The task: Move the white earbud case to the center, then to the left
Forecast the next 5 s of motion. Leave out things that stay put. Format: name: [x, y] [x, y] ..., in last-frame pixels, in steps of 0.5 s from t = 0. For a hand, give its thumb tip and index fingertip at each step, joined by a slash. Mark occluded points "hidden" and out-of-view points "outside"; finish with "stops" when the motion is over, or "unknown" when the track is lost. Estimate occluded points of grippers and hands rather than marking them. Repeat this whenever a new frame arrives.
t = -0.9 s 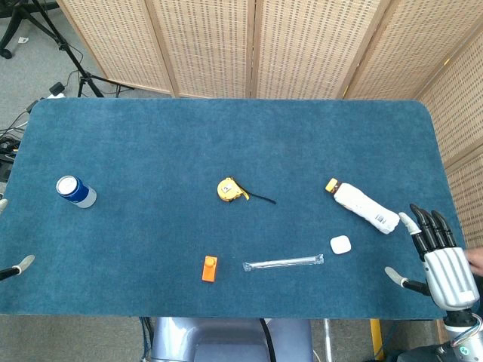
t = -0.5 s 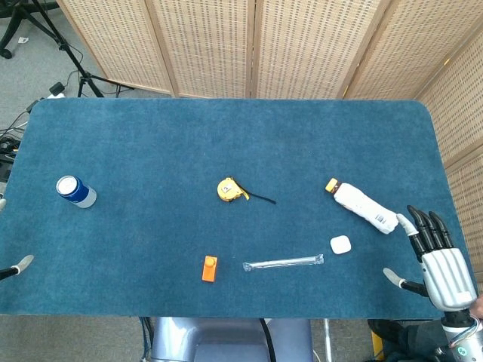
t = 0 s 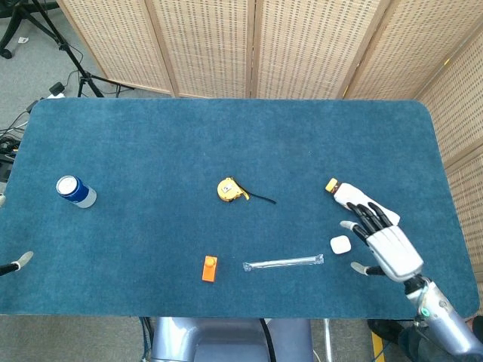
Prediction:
white earbud case: [340, 244] [340, 244] [340, 244] [332, 244] [296, 236] [252, 222] [216, 227] [212, 224] stops
left robot hand: [32, 253]/[5, 196] [34, 250]/[8, 195] [34, 249]/[7, 194] [33, 249]/[5, 193] [30, 249]/[2, 193] [26, 248]/[1, 194] [26, 246]/[2, 193] [38, 248]/[14, 192] [69, 243]/[56, 185] [133, 232]/[140, 178] [184, 231]/[197, 191]
right robot hand: [352, 264]/[341, 223] [349, 254]/[336, 221] [351, 256]/[338, 227] [337, 253]/[328, 231] [302, 245]/[293, 222] [257, 232]/[249, 205] [231, 239]/[219, 200] [266, 221]/[247, 171] [350, 226]/[344, 174] [385, 240]/[392, 187] [392, 241]/[402, 188]

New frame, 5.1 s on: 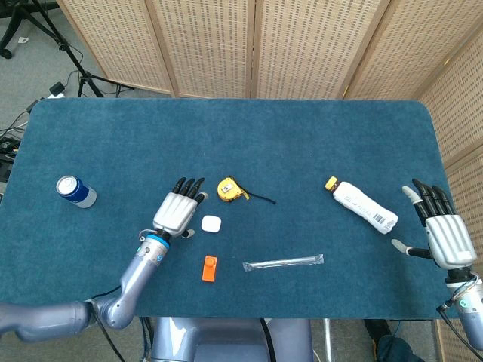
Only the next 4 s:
white earbud case: [211, 224] [211, 224] [209, 227] [196, 218] [143, 200] [113, 195] [110, 193] [112, 189] [112, 189]
left robot hand: [193, 232]/[207, 195] [198, 235]/[213, 202] [201, 237]/[214, 211] [188, 229]/[202, 202] [137, 212]/[145, 186] [107, 207]/[113, 183] [104, 205]/[111, 176] [104, 196]/[109, 153] [101, 190]/[100, 138]

